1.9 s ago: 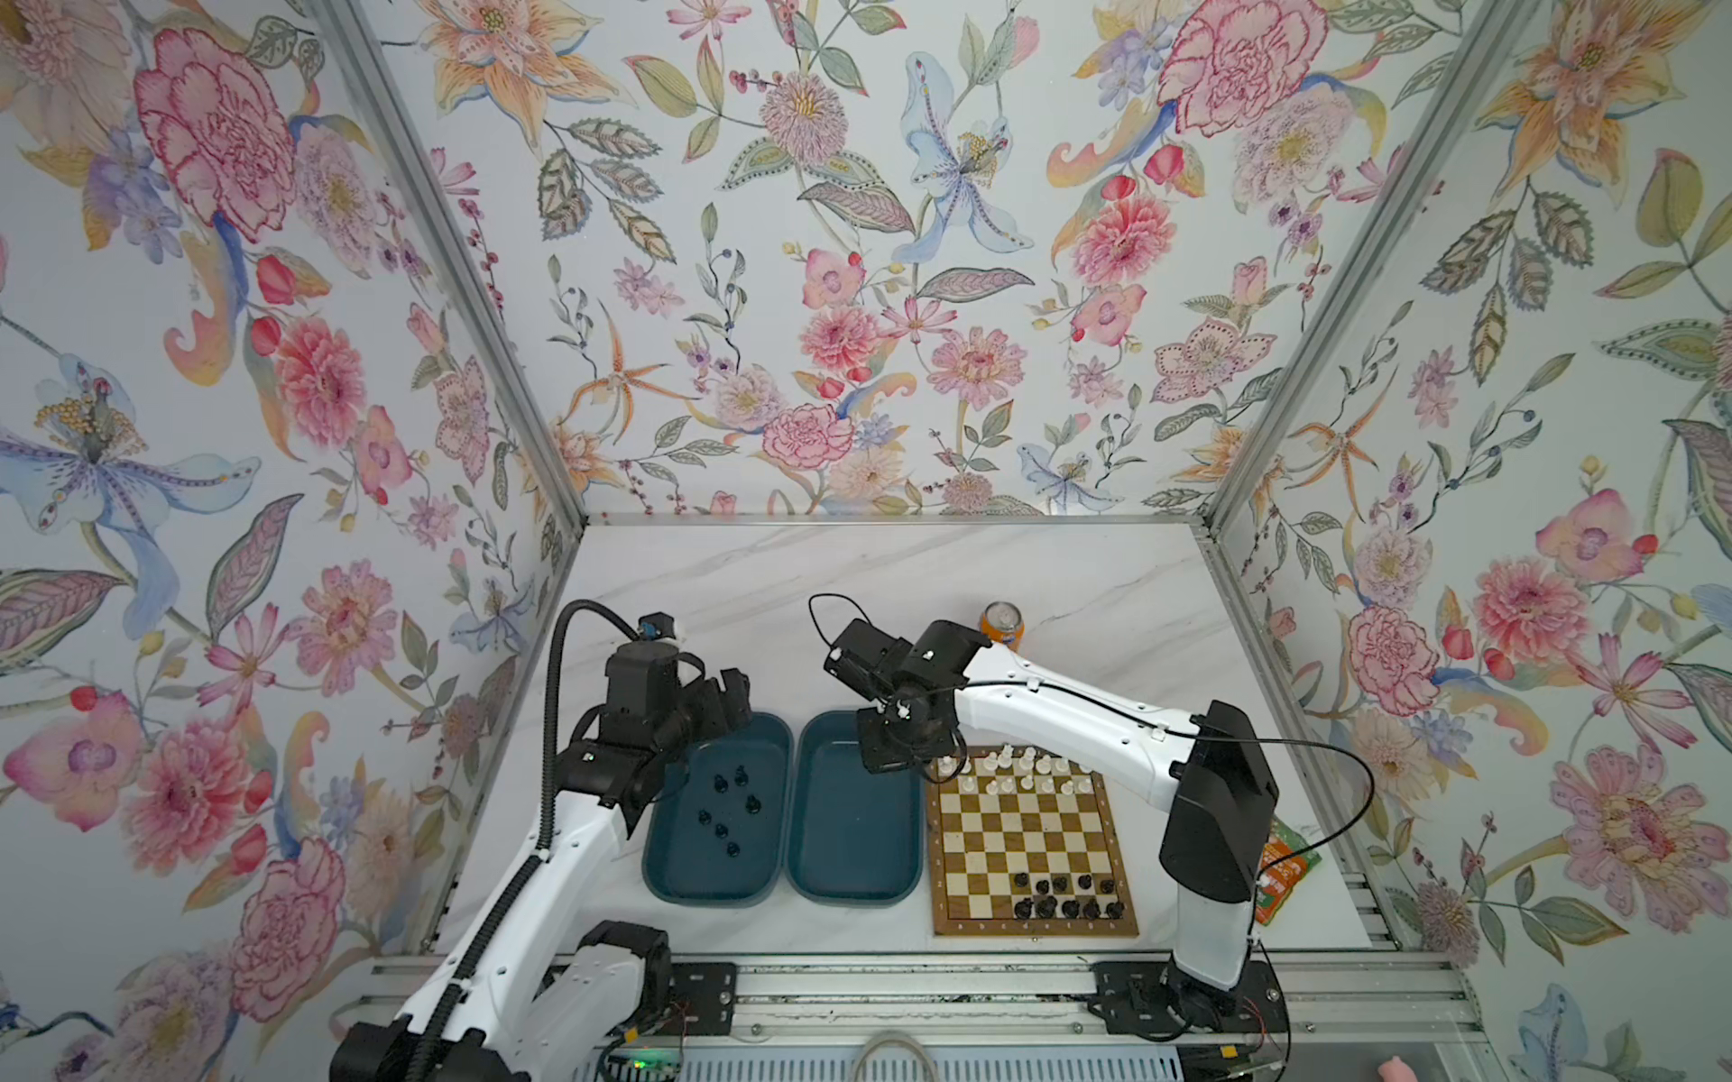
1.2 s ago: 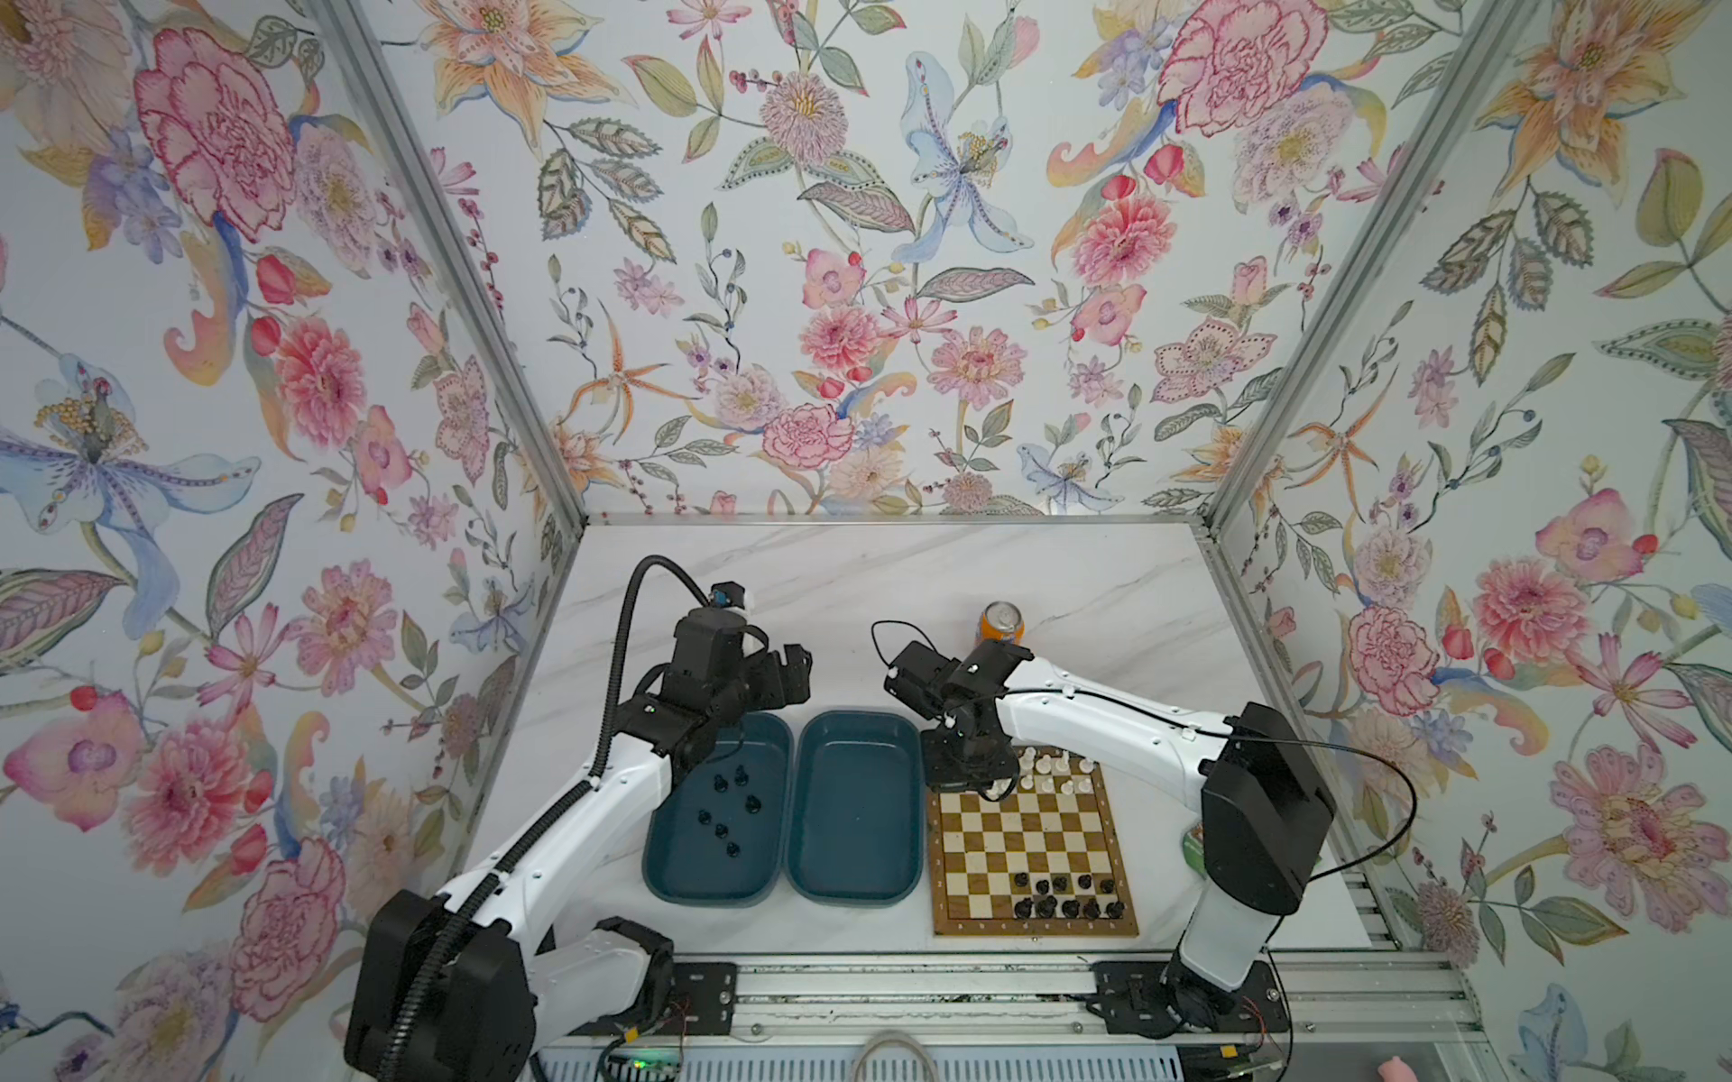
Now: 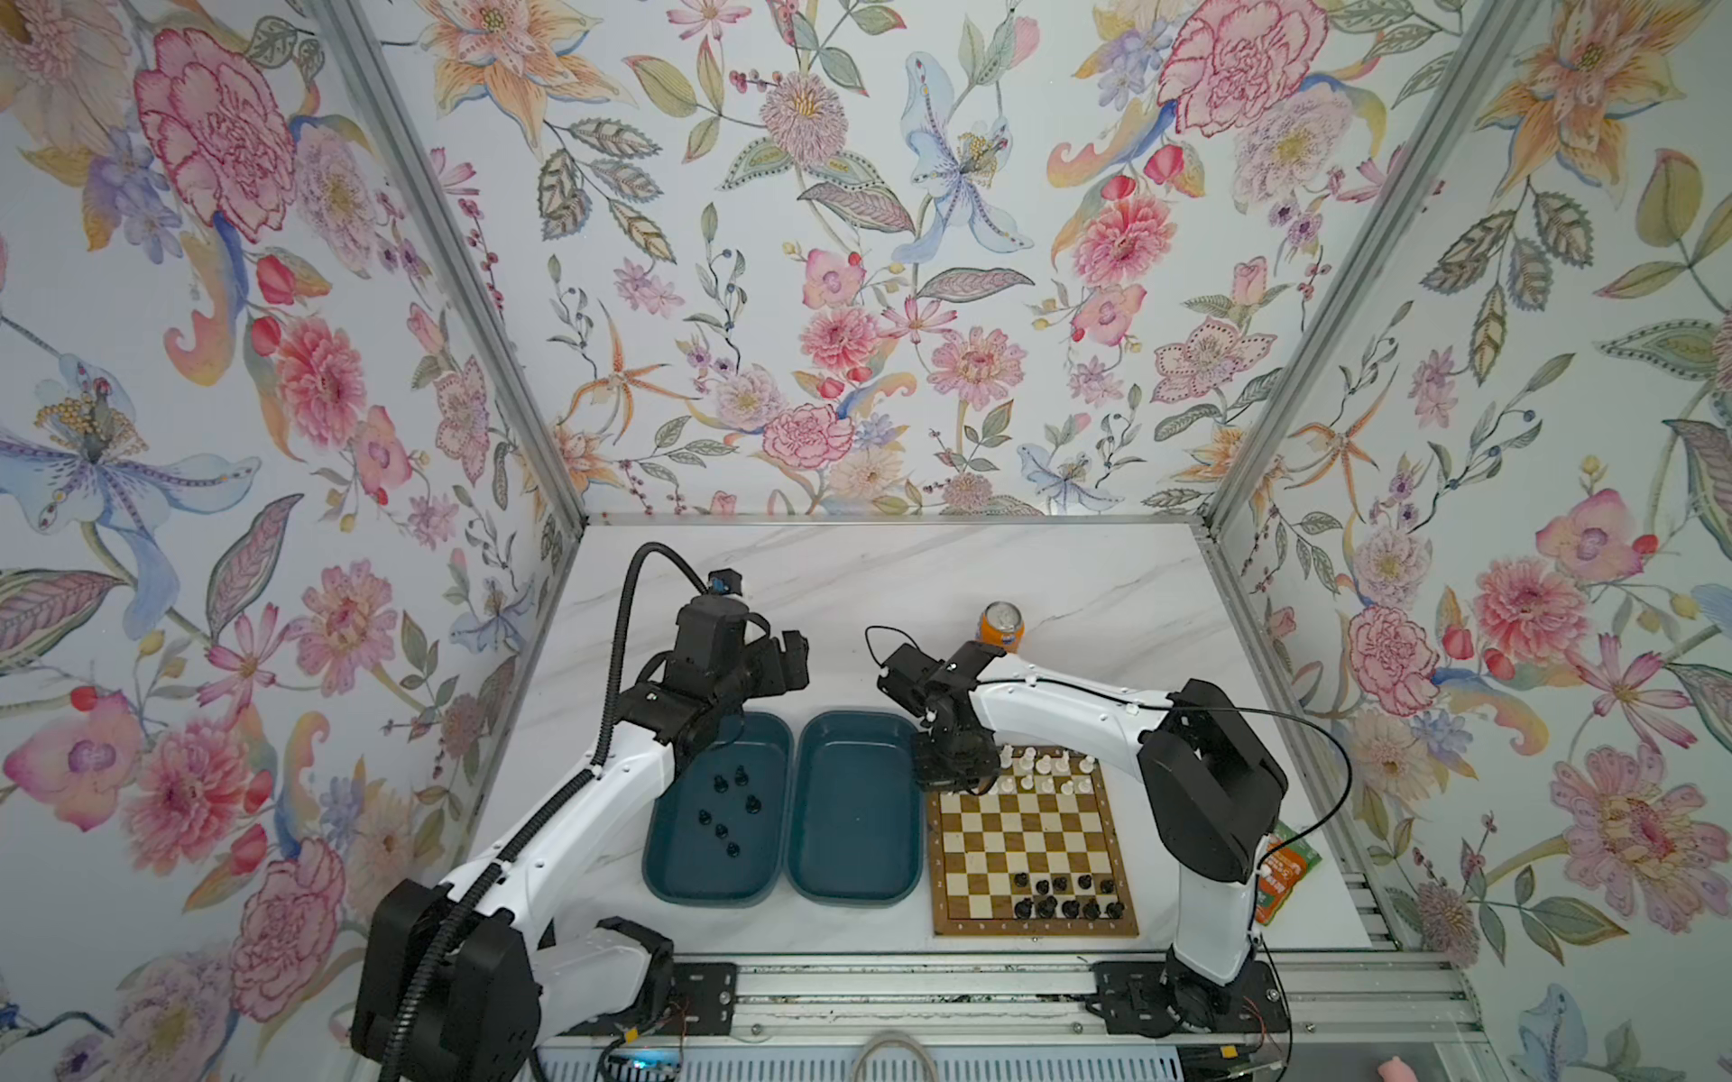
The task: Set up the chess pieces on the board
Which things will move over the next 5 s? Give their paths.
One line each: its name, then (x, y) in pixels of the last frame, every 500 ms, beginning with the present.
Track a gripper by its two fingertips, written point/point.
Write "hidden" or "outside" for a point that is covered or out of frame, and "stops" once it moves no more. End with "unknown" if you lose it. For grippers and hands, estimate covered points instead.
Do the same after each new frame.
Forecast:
left gripper: (801, 636)/(804, 684) (801, 636)/(804, 682) (801, 634)/(804, 680) (801, 633)/(804, 679) (801, 633)/(804, 679) (799, 631)/(802, 679) (798, 630)/(801, 679) (798, 630)/(801, 679) (798, 624)/(801, 672) (804, 610)/(806, 658) (831, 575)/(834, 624)
right gripper: (942, 779)/(953, 779) (942, 782)/(953, 782) (942, 782)/(953, 782) (942, 782)/(953, 782) (942, 782)/(953, 782) (942, 782)/(953, 782) (940, 782)/(955, 782) (935, 775)/(957, 777) (927, 748)/(953, 751) (924, 710)/(951, 713) (946, 648)/(970, 655)

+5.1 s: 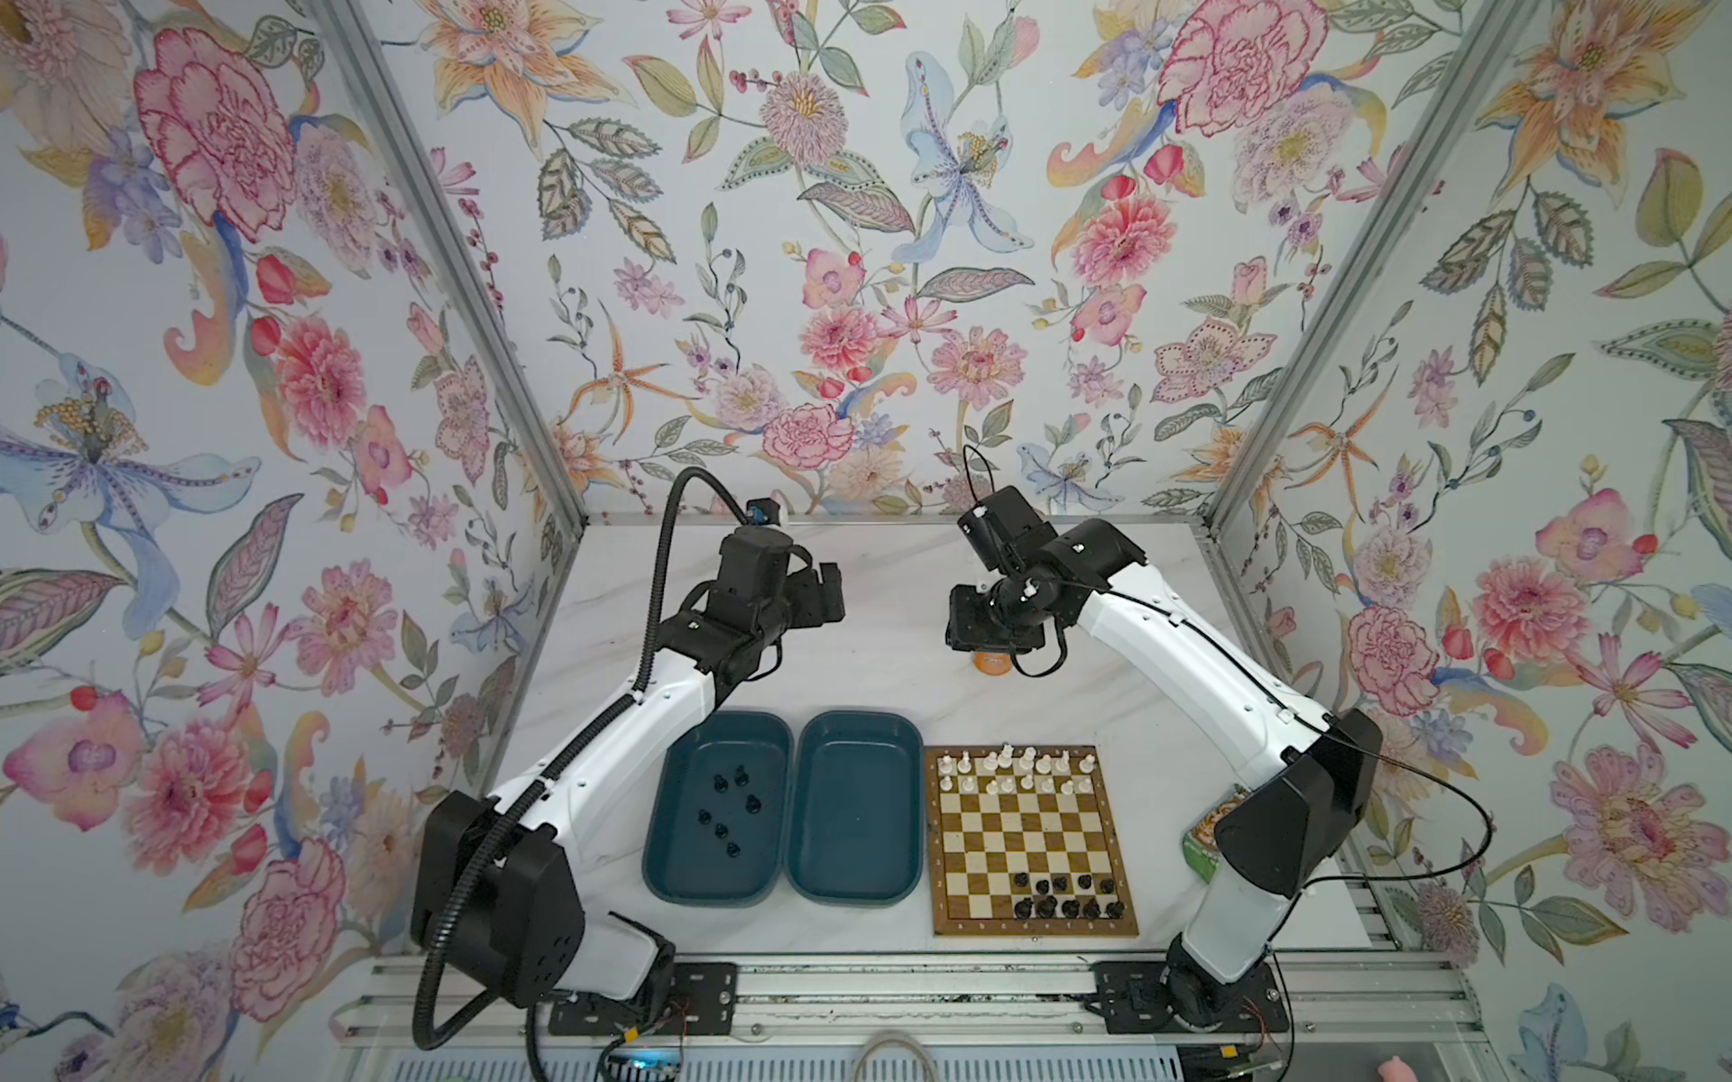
left gripper: (836, 568)/(839, 617) (893, 557)/(896, 606) (869, 646)/(866, 682) (782, 718)/(796, 722) (743, 774)/(763, 770) (733, 782)/(755, 777) stops
right gripper: (950, 636)/(974, 644) (977, 630)/(1004, 641) (985, 633)/(1023, 644) (969, 624)/(1008, 632) (955, 619)/(996, 628) (949, 635)/(992, 643) (946, 655)/(989, 663) (943, 669)/(986, 676) stops

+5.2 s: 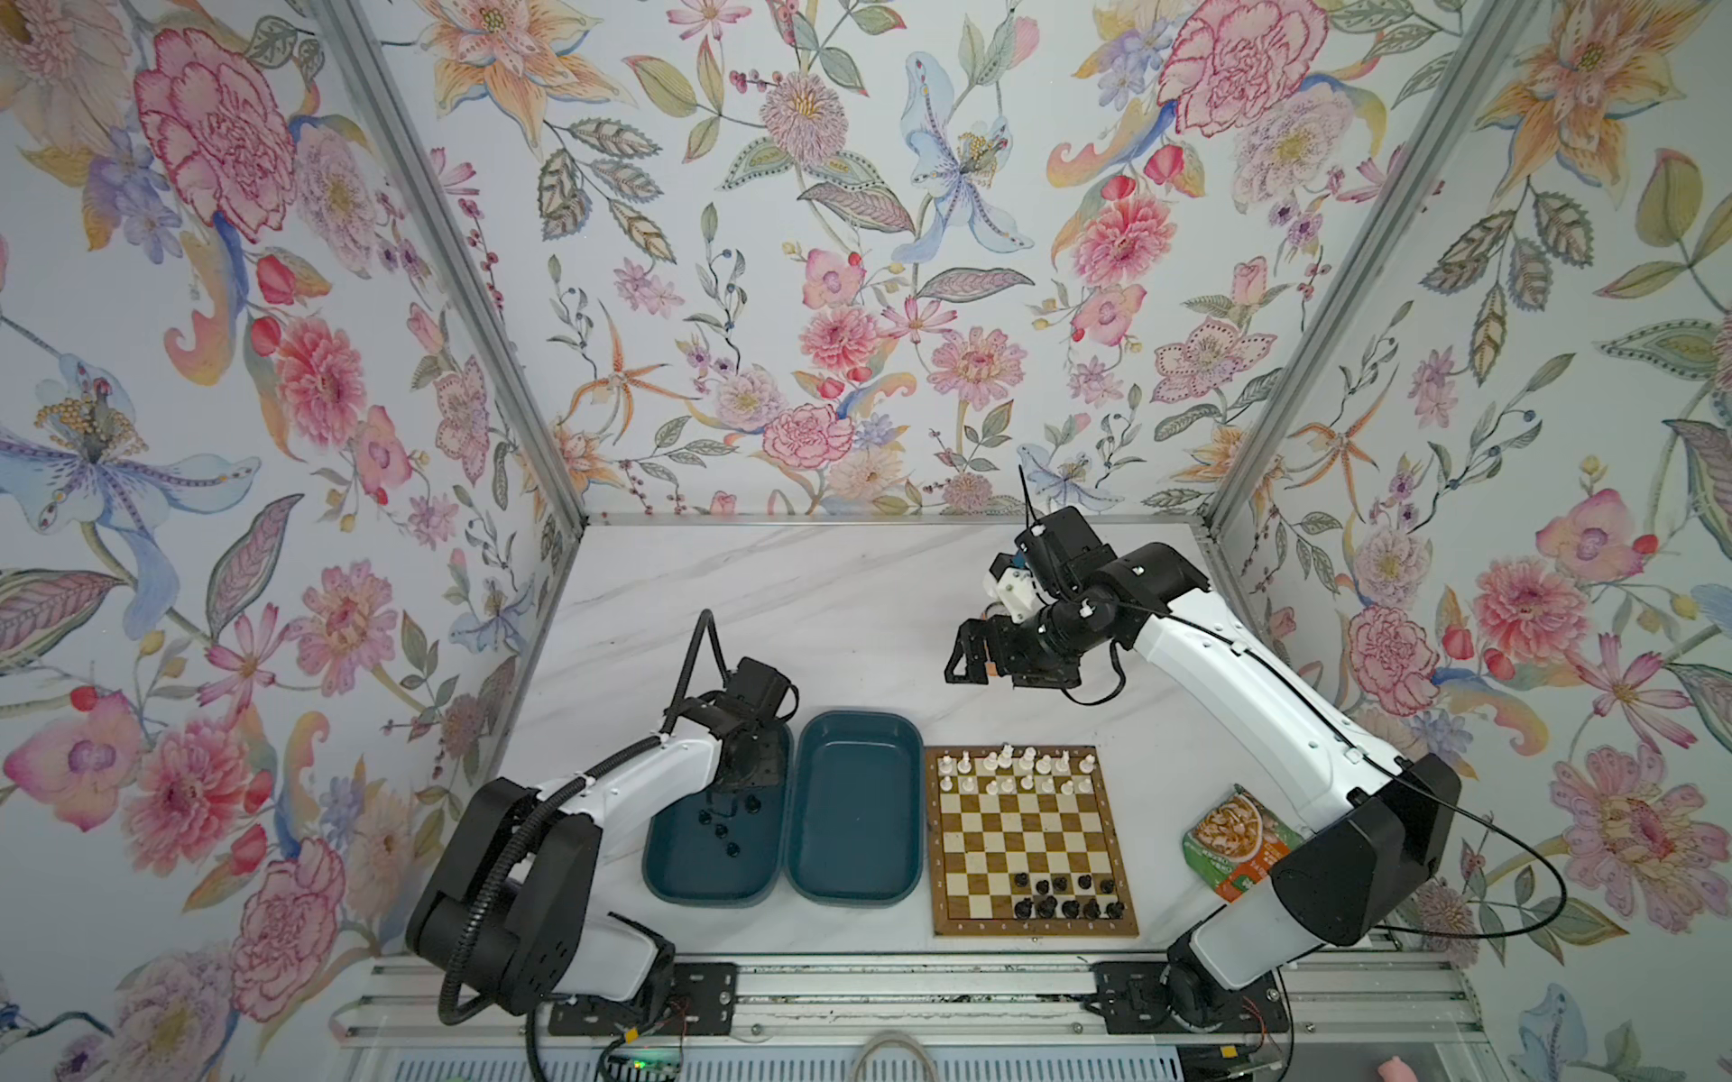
left gripper: (733, 776)/(747, 776) (733, 771)/(747, 771) (764, 763)/(778, 763) (817, 766)/(830, 767) (871, 804)/(884, 808) (924, 855)/(935, 860) (954, 890)/(966, 894) (973, 912)/(987, 914) stops
right gripper: (944, 676)/(985, 682) (944, 676)/(985, 682) (973, 676)/(1013, 684) (1020, 690)/(1060, 704) (1042, 709)/(1080, 728) (1048, 718)/(1087, 739) (1071, 748)/(1113, 774) (1082, 769)/(1127, 801) stops

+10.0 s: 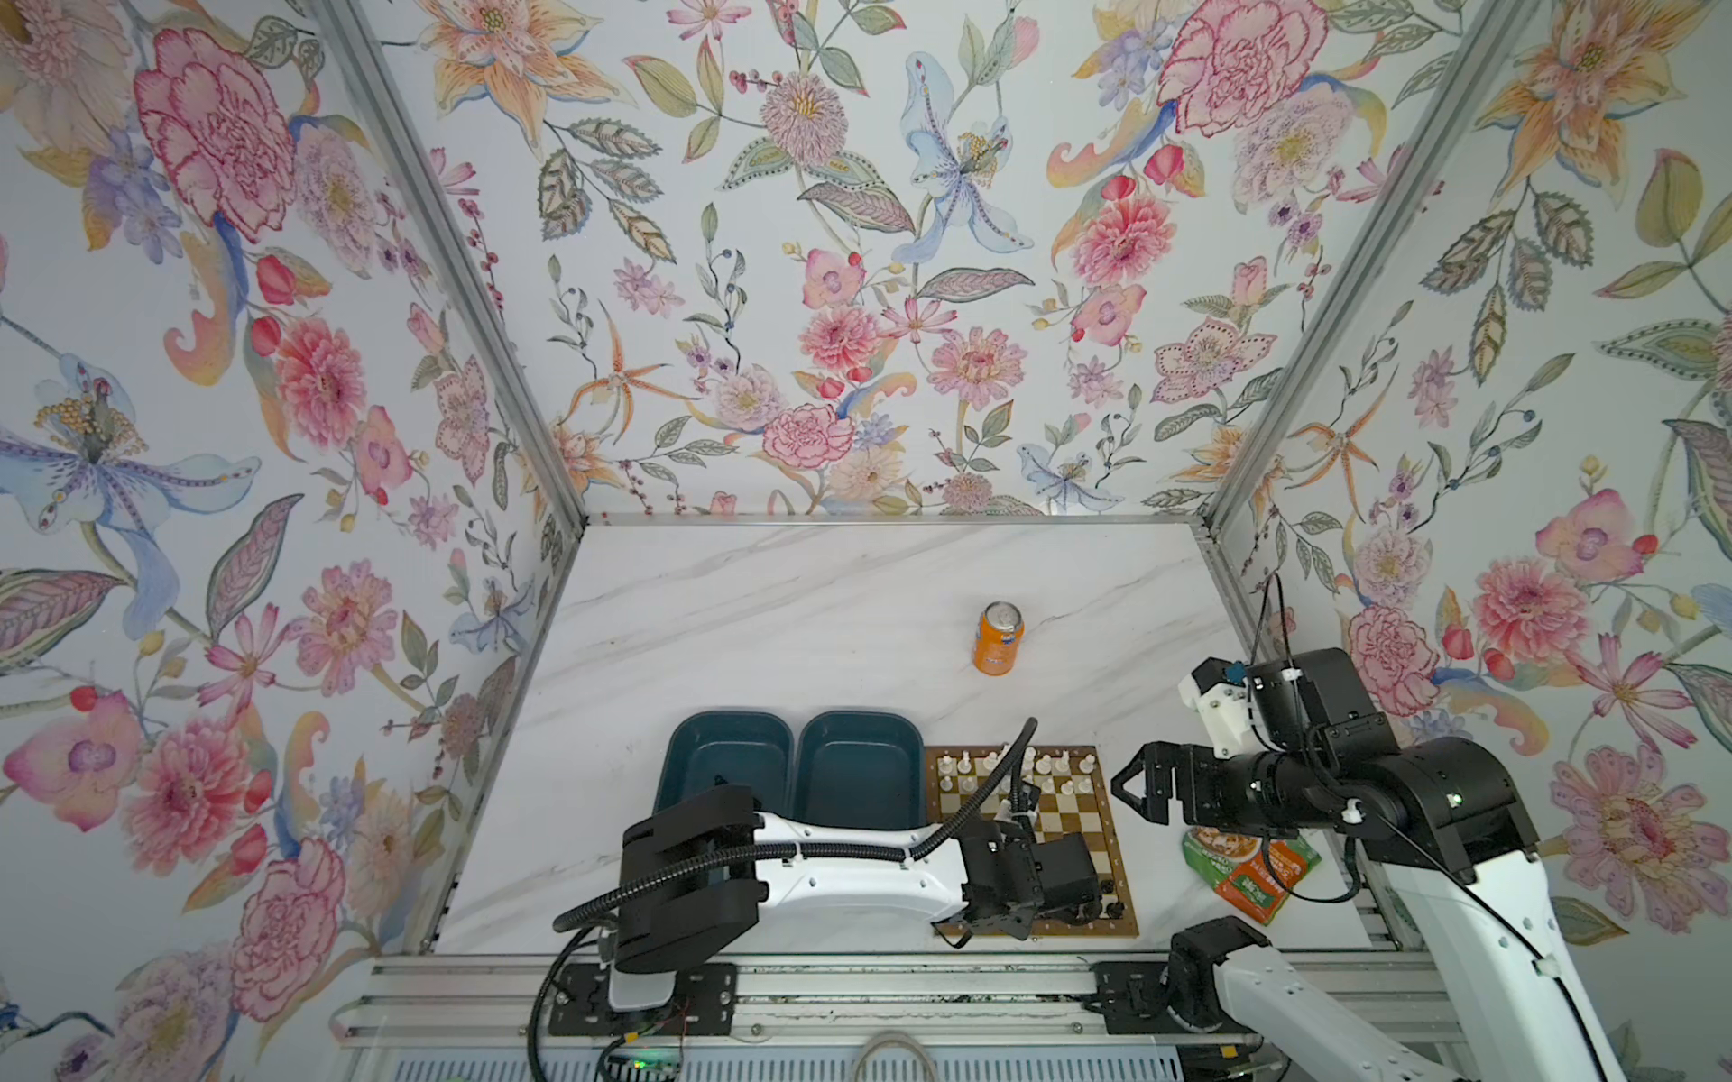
left gripper: (971, 895)/(993, 903) (933, 832)/(955, 840) (836, 769)/(858, 776) (764, 778)/(786, 782) (738, 808)/(760, 809) (741, 806)/(763, 806) (743, 806)/(762, 806) (744, 806)/(761, 806) (747, 803)/(761, 803) (785, 808)/(798, 810) (868, 825)/(880, 829)
right gripper: (1110, 787)/(1158, 822) (1101, 774)/(1149, 808) (1060, 720)/(1105, 744) (1016, 682)/(1058, 699) (989, 674)/(1031, 687) (994, 675)/(1038, 689) (993, 685)/(1037, 699) (982, 701)/(1028, 714) (982, 701)/(1028, 714) (1002, 723)/(1049, 741) (1045, 771)/(1093, 798)

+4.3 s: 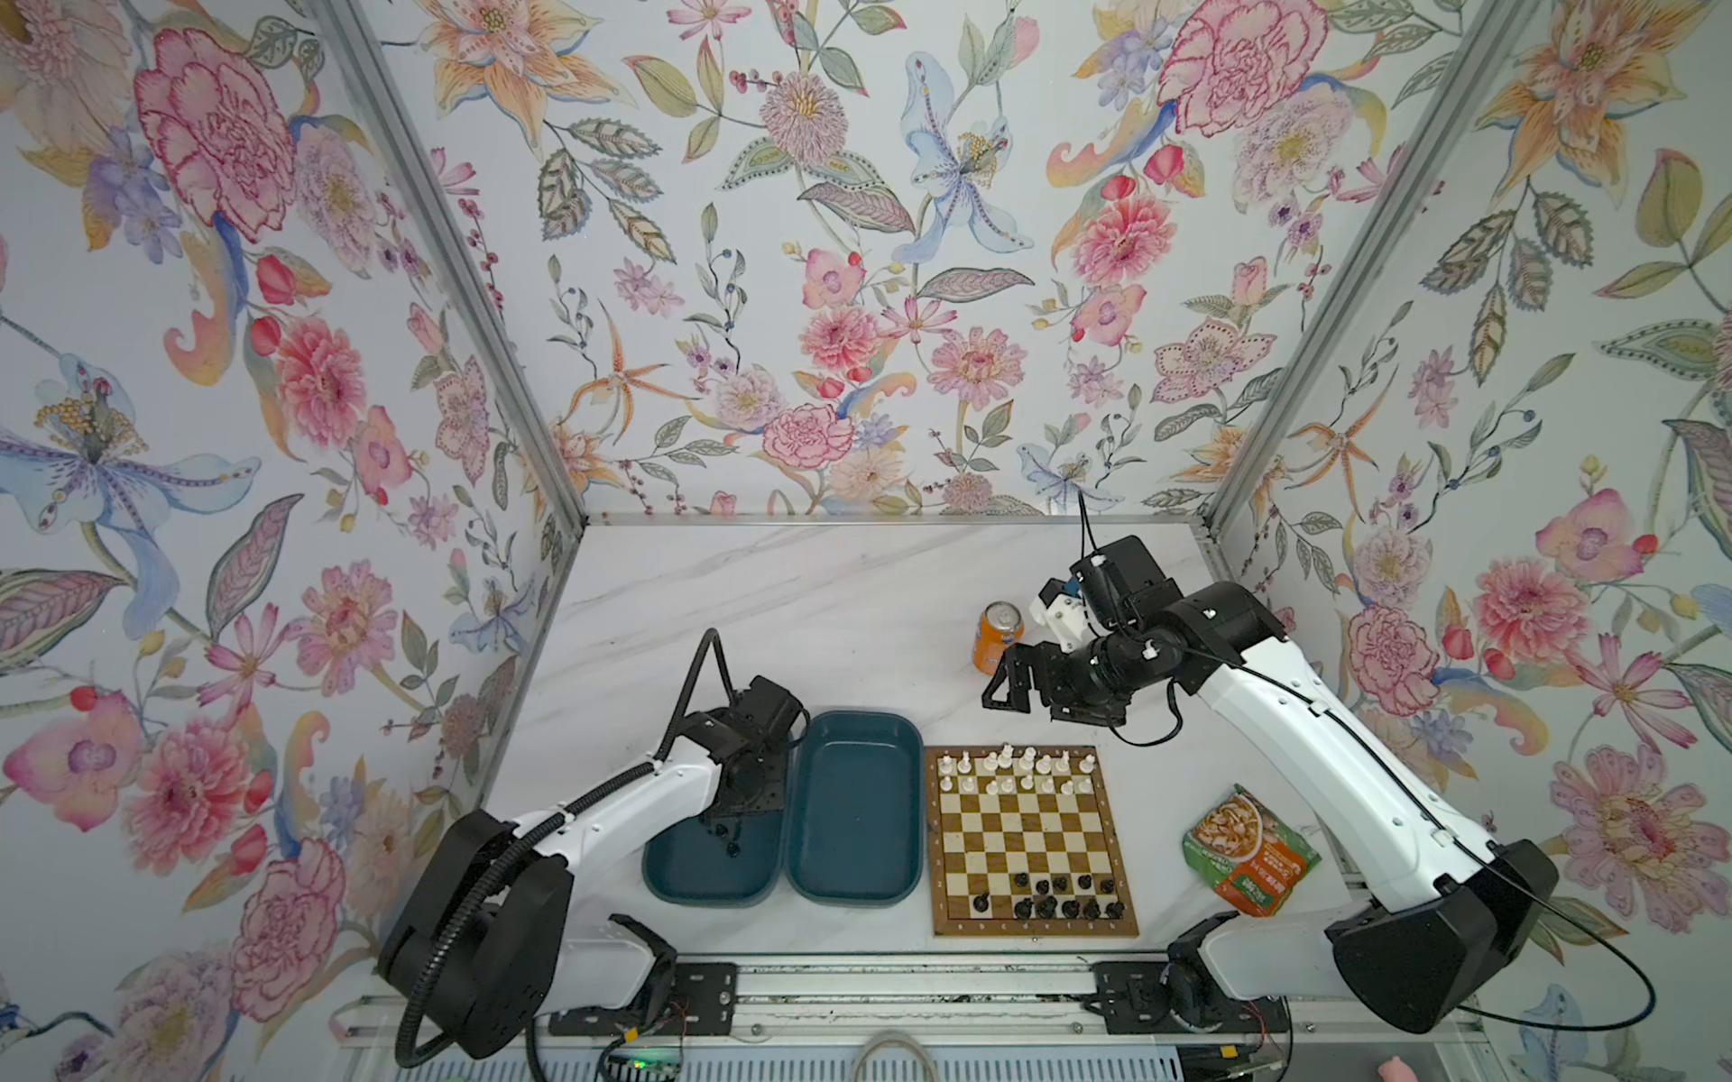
left gripper: (747, 801)/(761, 801) (829, 817)/(842, 820) (912, 834)/(923, 839) (977, 874)/(988, 880) (997, 891)/(1008, 897) stops
right gripper: (982, 701)/(1028, 714) (1025, 748)/(1073, 771) (1068, 796)/(1117, 829) (1094, 827)/(1144, 864) (1105, 844)/(1158, 882) (1114, 859)/(1168, 896) (1120, 868)/(1174, 906) stops

